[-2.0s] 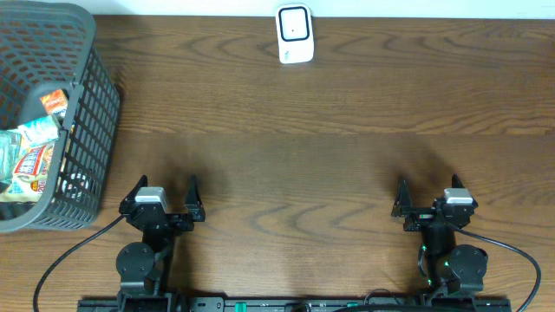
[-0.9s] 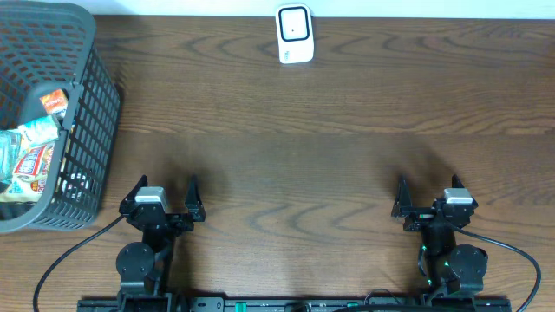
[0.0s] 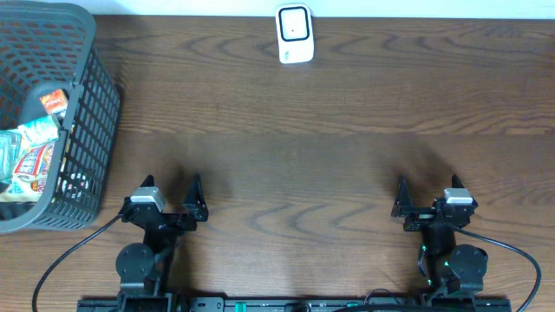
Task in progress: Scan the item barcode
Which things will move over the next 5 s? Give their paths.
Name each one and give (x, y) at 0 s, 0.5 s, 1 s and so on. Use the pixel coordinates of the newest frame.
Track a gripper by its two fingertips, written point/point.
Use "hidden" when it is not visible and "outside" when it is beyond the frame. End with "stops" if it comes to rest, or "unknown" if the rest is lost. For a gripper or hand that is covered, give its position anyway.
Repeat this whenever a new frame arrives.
yellow snack bag: (29, 169) (29, 169) (29, 169) (29, 169) (29, 169) (29, 169) (29, 169) (29, 169) (22, 124) (9, 100) (22, 33)
small teal tissue pack: (39, 131) (39, 131) (39, 131) (39, 131) (39, 131) (39, 131) (41, 130) (41, 130) (59, 101) (70, 84) (70, 84)
robot's left gripper: (154, 176)/(195, 175) (151, 161)/(197, 181) (158, 133)/(207, 154) (120, 53)/(176, 64) outside/(36, 9) outside/(2, 87) (8, 175)/(50, 152) (19, 176)/(59, 154) (48, 164)/(50, 163) outside outside

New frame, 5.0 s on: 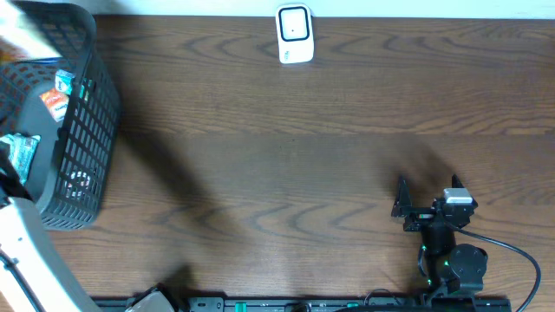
yellow snack bag: (22, 33) (241, 69) (271, 96) (302, 123) (314, 133) stops
long teal wipes packet: (16, 159) (16, 159) (16, 159) (16, 159) hidden hidden (16, 159) hidden (25, 153) stops
robot's left gripper: outside (236, 75)/(238, 75) (300, 119)/(311, 116) (292, 95)/(305, 91) (123, 25)/(153, 11) outside outside/(22, 137) outside/(27, 161) (7, 166)/(31, 160) (3, 138)/(28, 132) (3, 138)/(31, 131)

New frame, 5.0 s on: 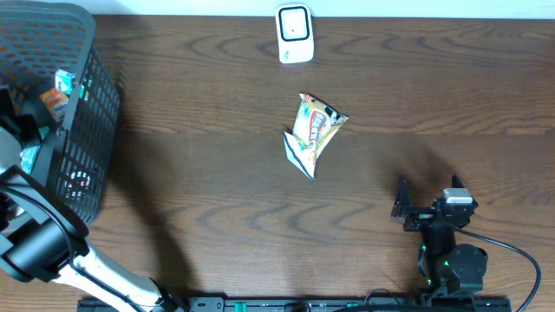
long teal wipes packet: (28, 152) (29, 154) hidden (158, 36) (209, 70) (237, 100) (265, 130) (271, 136) stops
robot's left gripper: (3, 138)/(31, 131) (32, 146)/(36, 145) outside (129, 20)/(131, 17) (252, 94)/(256, 94) (260, 122)/(278, 121) (238, 78)/(269, 78) outside/(16, 31) outside (10, 106)/(29, 82) (62, 83)/(82, 64)

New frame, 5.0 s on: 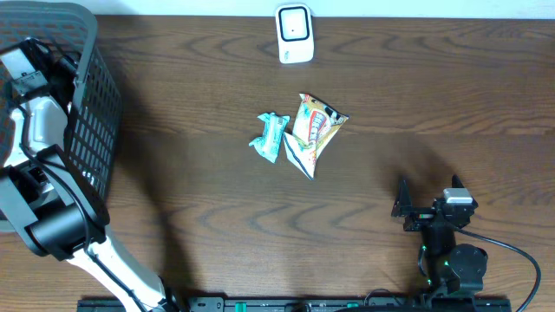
small teal tissue pack: hidden hidden hidden hidden (121, 49) (215, 77) (236, 112) (244, 127) stops
robot's left gripper: (62, 83)/(82, 64) (73, 89)/(83, 79) (46, 91)/(47, 89) (27, 73)/(29, 70) (97, 38)/(100, 36) (229, 81)/(233, 81) (243, 118)/(250, 119) (226, 99)/(250, 101) (49, 21)/outside outside/(10, 52) (23, 108)/(46, 88)

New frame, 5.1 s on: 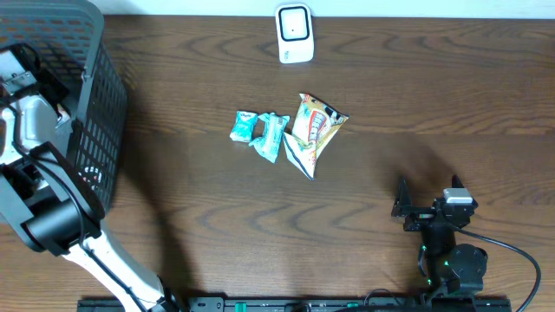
small orange tissue pack: (50, 112) hidden hidden hidden hidden (220, 114) (220, 123) stops
robot's left gripper: (26, 109)/(49, 89) (50, 112)/(53, 110) (20, 80)/(23, 76) outside (217, 81)/(222, 81) (217, 112)/(224, 112) (196, 90)/(236, 88) (29, 50)/(81, 23) outside/(10, 80) (55, 169)/(58, 128) (86, 192)/(89, 154)

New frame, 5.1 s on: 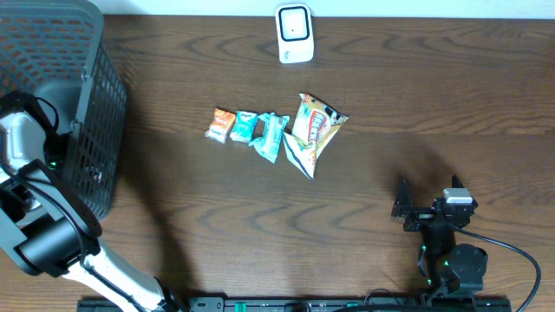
dark green pack with round white label: (88, 177) (88, 172) (89, 167) (89, 164) (89, 164) (89, 166) (89, 169) (88, 166) hidden hidden (75, 45)
robot's left gripper: (91, 191)/(93, 154) (95, 184)/(99, 155) (87, 174)/(90, 145) outside (56, 160)/(60, 117) (84, 179)/(90, 142) (90, 179)/(96, 143) (86, 159)/(87, 152) (76, 149)/(77, 142) outside (109, 22)/(113, 16)

